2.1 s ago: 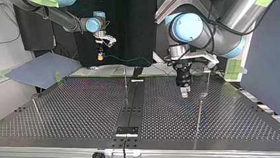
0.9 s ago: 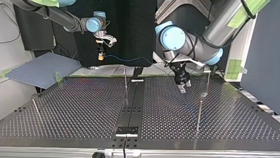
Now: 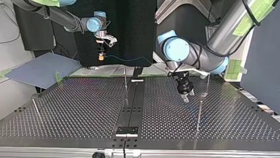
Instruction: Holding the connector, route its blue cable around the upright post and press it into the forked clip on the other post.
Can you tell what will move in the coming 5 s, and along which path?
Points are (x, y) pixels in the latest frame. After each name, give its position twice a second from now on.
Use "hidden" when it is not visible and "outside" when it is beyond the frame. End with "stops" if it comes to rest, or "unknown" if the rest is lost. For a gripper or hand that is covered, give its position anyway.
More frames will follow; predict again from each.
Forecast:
robot's left gripper: (189, 98) (189, 101) (192, 102) (192, 98) (187, 94) (185, 90) (182, 89) (179, 86) (172, 78) (170, 77) (168, 76)

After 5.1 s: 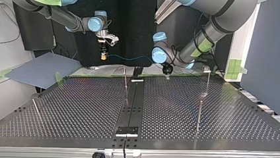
robot's left gripper: (169, 76) (169, 73) (169, 73) (166, 70) (164, 69) (158, 69) (153, 68) (150, 68) (149, 66) (146, 66) (144, 65)

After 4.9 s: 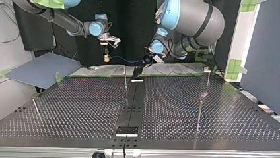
robot's left gripper: (145, 65) (142, 67) (140, 63) (132, 59) (137, 59) (143, 59) (146, 59) (143, 61) (144, 65) (149, 67) (153, 68)
robot's right gripper: (108, 58) (110, 58) (113, 60) (115, 60) (114, 61) (116, 61) stops

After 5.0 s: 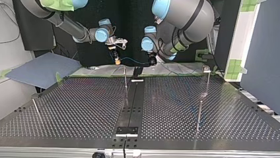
robot's left gripper: (153, 68) (152, 68) (150, 68) (150, 68) (149, 68) (149, 68) (145, 66) (140, 61) (140, 60) (142, 60) (142, 62)
robot's right gripper: (118, 61) (118, 61) (118, 61) (118, 61) (118, 61) (116, 61) (112, 63) (111, 64) (110, 63) (105, 66) (105, 64)

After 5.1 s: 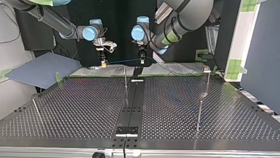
robot's left gripper: (142, 62) (142, 65) (141, 67) (140, 66) (140, 66) (139, 68) (140, 70) (142, 71) stops
robot's right gripper: (104, 64) (103, 66) (102, 67) (99, 67) (98, 68) (98, 68) (98, 68) (94, 69) (95, 67) (96, 66) (95, 69)

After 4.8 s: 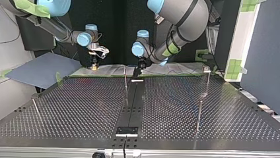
blue cable with connector: (169, 82) (169, 83) (168, 83) (168, 84) (167, 85) (166, 86) (165, 87) (164, 88) (164, 87) (165, 86) (166, 84)
robot's left gripper: (142, 71) (143, 74) (143, 75) (143, 75) (144, 78) (145, 80) (146, 81) (145, 83) (145, 82) (142, 75) (138, 71)
robot's right gripper: (95, 67) (94, 71) (92, 71) (92, 69) (90, 73) (88, 78) (85, 81) (81, 81) (82, 81) (87, 80) (88, 80)

